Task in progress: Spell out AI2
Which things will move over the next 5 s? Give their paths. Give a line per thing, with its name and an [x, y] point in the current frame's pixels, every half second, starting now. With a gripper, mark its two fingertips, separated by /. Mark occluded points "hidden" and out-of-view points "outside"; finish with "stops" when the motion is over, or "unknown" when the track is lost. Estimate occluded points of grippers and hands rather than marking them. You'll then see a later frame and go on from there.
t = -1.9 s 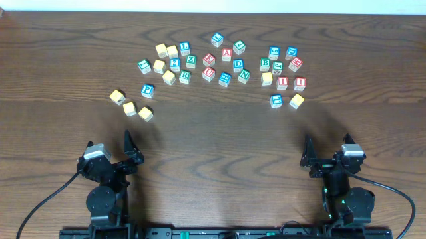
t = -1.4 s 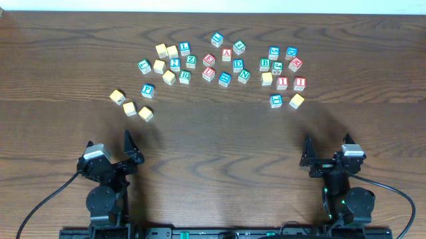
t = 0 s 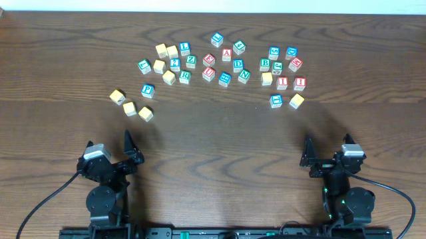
robot's left gripper: [92, 143]/[126, 132] [92, 143]/[126, 132] [92, 143]/[126, 132] [92, 143]/[126, 132] [92, 143]/[126, 132] [91, 139]/[125, 129] [91, 128]/[127, 121] [102, 85]/[139, 84] [117, 44]/[152, 45] [162, 39]/[194, 46] [178, 54]/[207, 62]

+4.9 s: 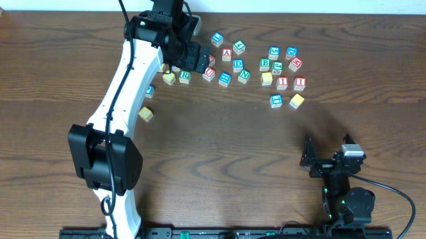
robot's left gripper: [178, 55]/[207, 63] [179, 44]/[208, 53] [183, 29]/[213, 41] [191, 48]/[217, 60] [196, 47]/[216, 57] [205, 39]/[224, 47] [220, 32]/[240, 38] [220, 43]/[237, 47] [221, 47]/[236, 51] [219, 47]/[233, 50] [220, 47]/[231, 49]

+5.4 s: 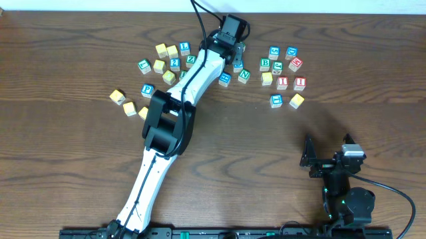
robot's left gripper: [222, 48]/[233, 50] [224, 53]/[231, 54] [223, 41]/[230, 42] [191, 51]/[201, 53] [189, 89]/[197, 90] [183, 109]/[190, 109] [184, 112]/[192, 112] [192, 107]/[200, 107] [192, 109]/[200, 109] [189, 109]/[202, 109] [188, 109]/[202, 110]

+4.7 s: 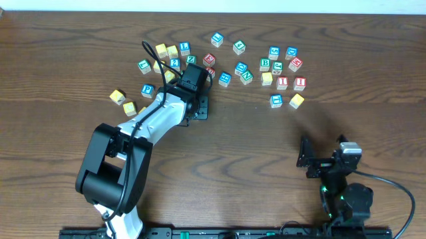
red I block: [300, 84] [300, 84] [300, 84] [300, 84] [300, 84] [300, 84] [300, 84] [301, 85] [290, 88] [261, 92] [233, 98]
robot's left gripper: [188, 108]/[202, 110] [188, 109]/[202, 110] [188, 110]/[202, 111] [188, 110]/[202, 111] [188, 110]/[202, 111] [188, 110]/[202, 111] [188, 110]/[202, 111] [188, 110]/[202, 111] [185, 99]/[203, 100] [142, 97]/[162, 94] [129, 98]/[148, 93]
robot's right gripper: [304, 137]/[337, 136] [309, 120]/[345, 121] [313, 50]/[351, 49] [304, 51]/[329, 52] [299, 66]/[320, 67] [297, 74]/[311, 75] [295, 78]/[306, 79] [297, 80]/[303, 80] [303, 75]/[309, 76] [277, 69]/[284, 69] [223, 96]/[230, 96]

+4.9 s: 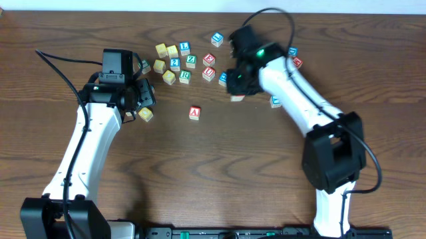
red I block: [238, 95] [214, 109] [211, 113] stops
robot's left gripper: [129, 98]/[148, 93] [131, 102]/[150, 97] [136, 100]/[155, 96] [137, 100]/[156, 96] [138, 98]/[156, 93] [138, 90]/[157, 86] [161, 55]/[179, 54] [170, 60]/[185, 60] [163, 52]/[178, 53] [167, 57]/[180, 58] [172, 62]/[178, 62]
robot's right gripper: [232, 91]/[238, 91] [208, 107]/[214, 107] [208, 109]/[214, 109] [204, 111]/[214, 112] [206, 111]/[219, 112] [212, 89]/[229, 90] [222, 89]/[239, 91] [237, 96]/[255, 97] [273, 89]/[290, 91] [274, 91]/[292, 92] [274, 91]/[293, 92]

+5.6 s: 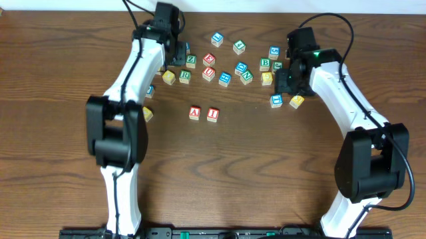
blue 2 block: hidden [218, 101] [226, 116] hidden hidden hidden [226, 116] stops
robot's left gripper: [169, 55]/[177, 56] [207, 84]/[215, 84] [225, 112]/[232, 113] [225, 112]/[232, 113] [223, 112]/[232, 113] [223, 111]/[233, 112] [198, 86]/[209, 87] [163, 99]/[168, 98] [165, 104]/[166, 104] [174, 109]/[175, 109] [178, 111]/[179, 111]
robot's right gripper: [279, 88]/[299, 89] [293, 85]/[312, 89] [295, 86]/[316, 90] [295, 86]/[316, 90] [295, 87]/[316, 91] [294, 87]/[316, 91] [292, 87]/[311, 90] [257, 92]/[268, 93] [240, 103]/[240, 103] [238, 107]/[238, 107] [232, 114]/[232, 114]

